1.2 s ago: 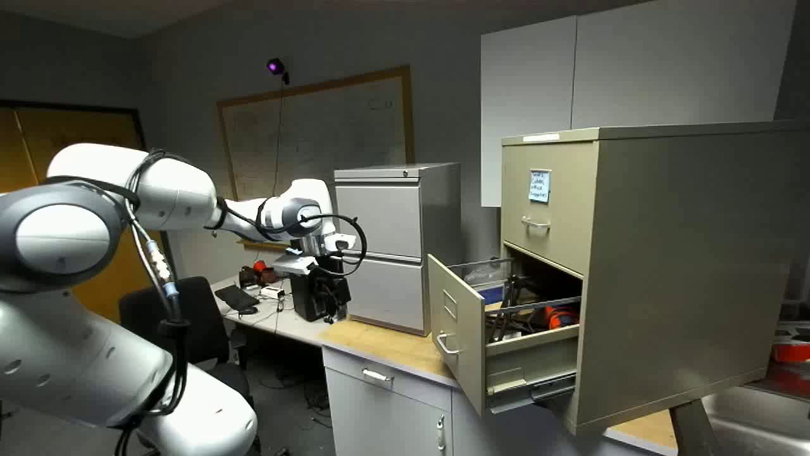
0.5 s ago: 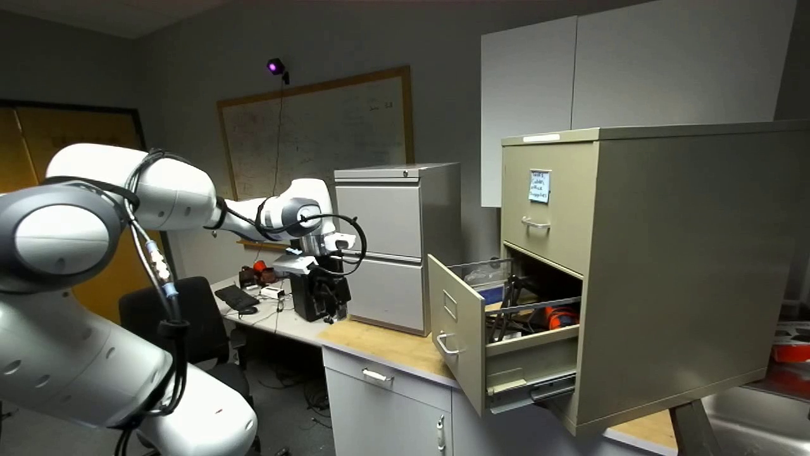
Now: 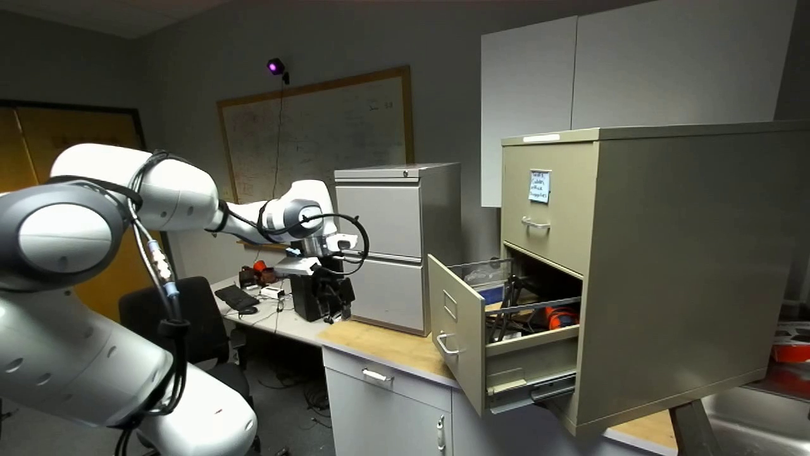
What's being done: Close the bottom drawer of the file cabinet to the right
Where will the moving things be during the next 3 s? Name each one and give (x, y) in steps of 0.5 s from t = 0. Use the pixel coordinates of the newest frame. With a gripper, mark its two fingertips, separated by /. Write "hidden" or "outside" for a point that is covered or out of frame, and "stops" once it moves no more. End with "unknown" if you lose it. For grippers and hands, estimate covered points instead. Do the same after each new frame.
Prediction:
beige file cabinet drawer: (501, 329) (501, 329) (502, 329) (505, 329) (516, 328) (531, 324) (540, 319)
gripper: (347, 317)/(326, 312) (381, 313)/(363, 310) (422, 302)/(416, 301) (443, 286)/(443, 286) (466, 284)/(466, 284) (502, 276)/(502, 276) (528, 268)/(528, 268)

